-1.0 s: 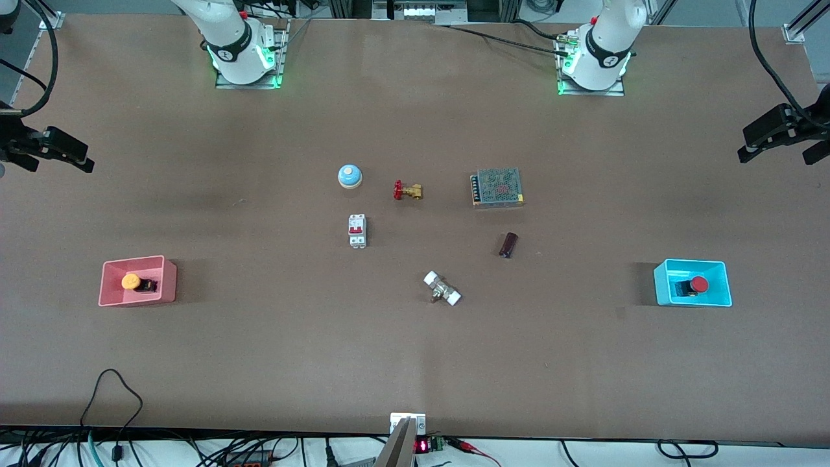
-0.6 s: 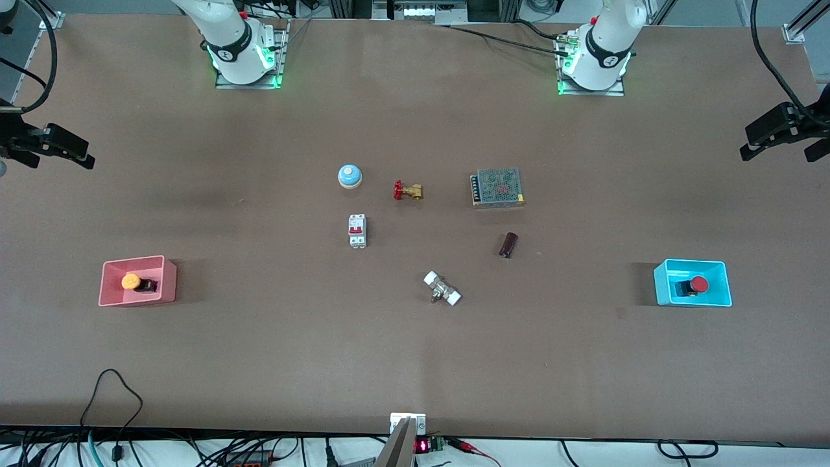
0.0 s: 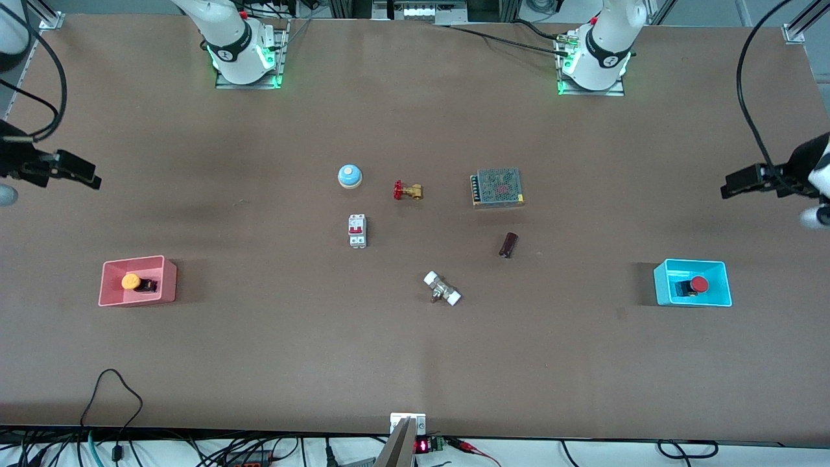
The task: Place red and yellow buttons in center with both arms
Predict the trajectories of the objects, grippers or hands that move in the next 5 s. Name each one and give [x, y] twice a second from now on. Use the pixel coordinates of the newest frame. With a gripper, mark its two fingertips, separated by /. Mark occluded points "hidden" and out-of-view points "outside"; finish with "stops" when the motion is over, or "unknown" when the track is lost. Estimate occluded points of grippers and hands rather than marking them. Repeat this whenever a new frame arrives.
yellow push button: [137, 283] [137, 283] [137, 283] [137, 283] [137, 283] [137, 283] [137, 283] [141, 281] [157, 275] [173, 269] [202, 264]
red push button: [693, 285] [693, 285] [693, 285] [693, 285] [693, 285] [698, 286] [716, 284] [677, 272] [629, 268] [581, 265] [543, 262]
robot's left gripper: [724, 194]/[775, 193] [723, 252]/[766, 251] [702, 279]/[740, 282] [687, 283]/[723, 286] [683, 283]/[709, 284] [691, 285]/[707, 286] [719, 278]/[737, 279] [661, 268]/[679, 268] [587, 257]/[603, 255] [544, 258]/[560, 255] [537, 260]/[552, 257]
robot's right gripper: [48, 183]/[96, 185] [71, 237]/[114, 241] [90, 268]/[130, 271] [103, 283]/[141, 285] [112, 282]/[149, 283] [117, 283]/[153, 284] [120, 286]/[150, 286] [126, 286]/[147, 287] [124, 288]/[141, 289] [104, 277]/[123, 277] [202, 266]/[219, 266]

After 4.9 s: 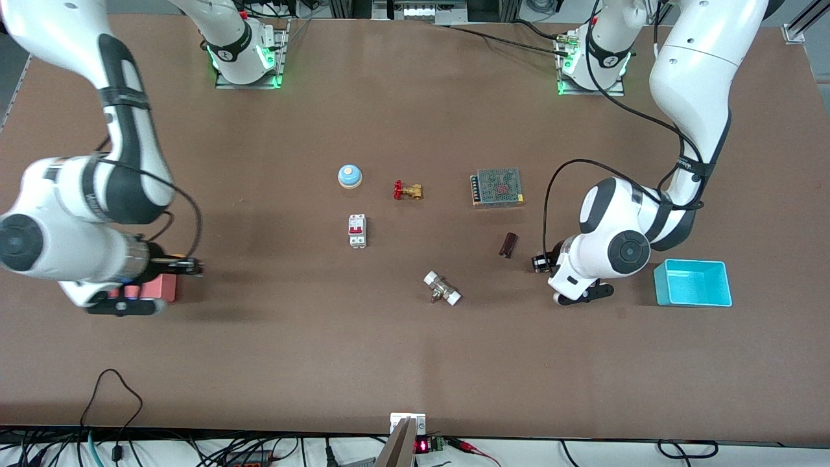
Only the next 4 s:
yellow push button: [185, 265] [265, 260] [304, 262] stops
robot's left gripper: [537, 260]/[552, 257] [534, 262]/[557, 258] [557, 266]/[593, 257] [620, 248]/[661, 240] [652, 225]/[698, 220] [683, 211]/[732, 208] [738, 182]/[793, 181] [742, 165]/[799, 165] [745, 164]/[779, 164]
robot's right gripper: [176, 269]/[194, 269] [252, 266]/[269, 264] [291, 267]/[307, 267] [297, 265]/[315, 265] [272, 273]/[309, 273] [219, 252]/[262, 255] [153, 232]/[197, 240] [47, 199]/[92, 206] [24, 174]/[73, 178]

